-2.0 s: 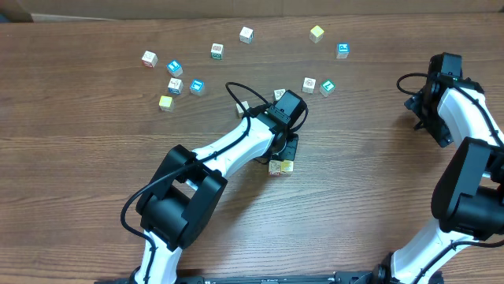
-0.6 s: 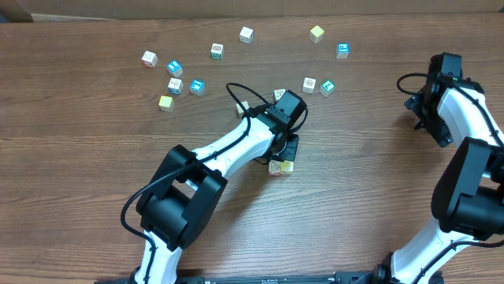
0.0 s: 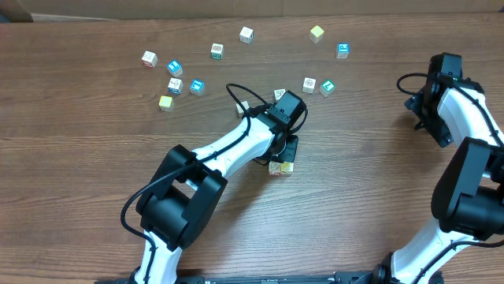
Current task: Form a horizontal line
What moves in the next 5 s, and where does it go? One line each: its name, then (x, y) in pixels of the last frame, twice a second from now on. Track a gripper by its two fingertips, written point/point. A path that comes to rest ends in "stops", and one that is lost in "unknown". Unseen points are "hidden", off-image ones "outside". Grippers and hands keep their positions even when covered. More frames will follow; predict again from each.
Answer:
robot's left gripper: (281, 155)/(281, 155) (281, 146)/(281, 146) (274, 75)/(277, 75) (264, 72)/(281, 72) (266, 70)/(283, 70) (267, 76)/(288, 76) (263, 76)/(283, 76) (245, 89)/(263, 87) (234, 96)/(252, 94) (231, 107)/(247, 105) (232, 107)/(248, 104)

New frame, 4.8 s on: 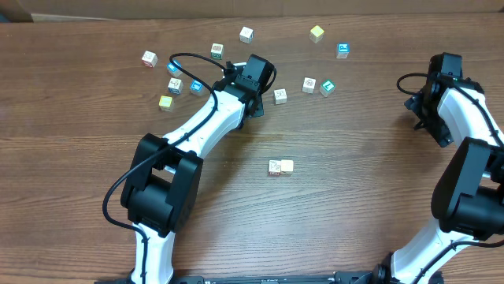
robot's left gripper: (231, 107)/(248, 104) (232, 107)/(249, 104) (233, 106)/(250, 103) (235, 108)/(247, 106) (236, 110)/(247, 108) (237, 110)/(246, 108) (234, 105)/(243, 103) (224, 127)/(232, 126) (243, 154)/(251, 153) (248, 158)/(259, 157) (249, 154)/(261, 152)

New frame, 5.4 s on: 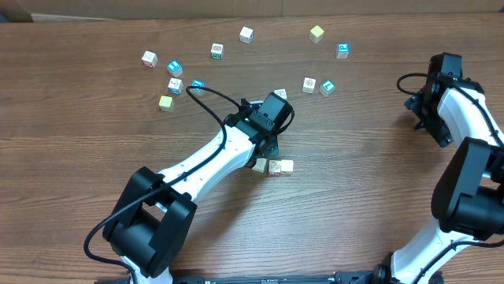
robot's left gripper: (256, 145)/(256, 145) (259, 143)/(260, 143) (262, 147)/(262, 147) (261, 151)/(261, 151) (261, 154)/(261, 154) (261, 156)/(262, 156) (260, 146)/(260, 146) (249, 152)/(249, 152) (249, 162)/(249, 162) (252, 166)/(252, 166) (252, 162)/(253, 162)

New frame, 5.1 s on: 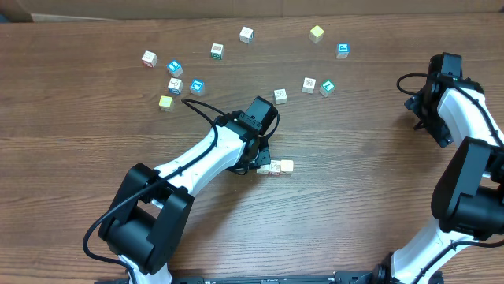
robot's left gripper: (252, 162)/(252, 162) (253, 165)/(253, 165) (253, 167)/(253, 167) (258, 170)/(258, 170) (247, 165)/(247, 165) (259, 140)/(259, 140) (264, 149)/(264, 149) (264, 153)/(264, 153) stops

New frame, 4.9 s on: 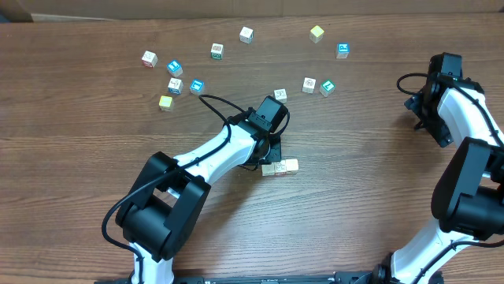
robot's left gripper: (266, 156)/(266, 156) (265, 151)/(265, 151) (247, 143)/(247, 143) (246, 144)/(247, 143) (243, 145)/(249, 144) (230, 145)/(264, 140) (241, 134)/(256, 131) (247, 126)/(247, 126) (221, 46)/(225, 46) (147, 60)/(171, 58) (164, 86)/(183, 88)

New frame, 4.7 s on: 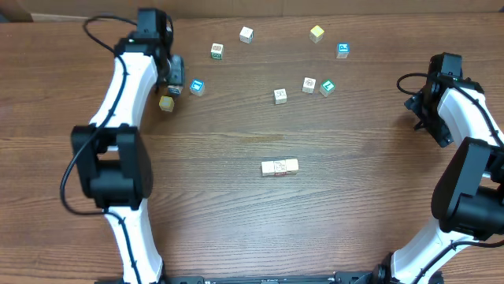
white block with blue side: (175, 86) (175, 86) (175, 86) hidden hidden hidden hidden hidden (232, 124) (242, 145) (245, 158)
robot's left gripper: (157, 80)/(180, 81) (166, 86)/(181, 87) (168, 83)/(180, 84) (170, 87)/(181, 87) (171, 83)/(182, 83) (172, 82)/(180, 82) (162, 67)/(170, 66) (194, 94)/(201, 93) (231, 122)/(237, 121) (235, 141)/(241, 139) (241, 153)/(247, 152)

